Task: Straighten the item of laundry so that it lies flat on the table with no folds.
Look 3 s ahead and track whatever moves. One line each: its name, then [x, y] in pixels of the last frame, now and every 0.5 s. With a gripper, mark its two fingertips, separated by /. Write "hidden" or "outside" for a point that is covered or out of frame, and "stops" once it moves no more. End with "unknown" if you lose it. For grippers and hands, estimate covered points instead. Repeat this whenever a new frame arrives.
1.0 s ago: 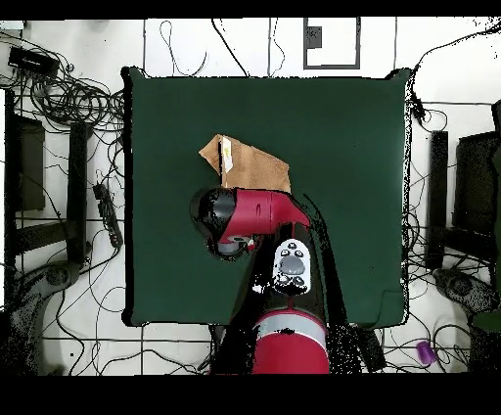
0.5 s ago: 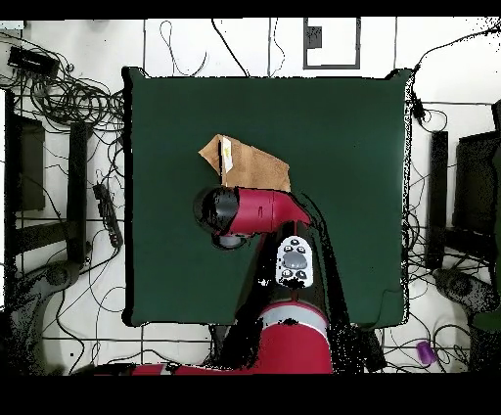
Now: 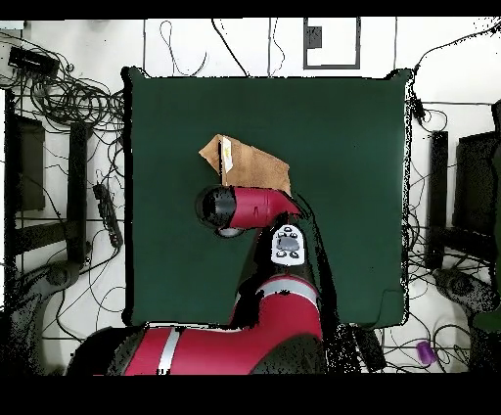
gripper: [230, 216]/[244, 214] [230, 216]/[244, 214] [229, 215]/[244, 213] [228, 202]/[244, 201] [231, 190]/[248, 190] [237, 187]/[254, 187] [240, 196]/[256, 197]

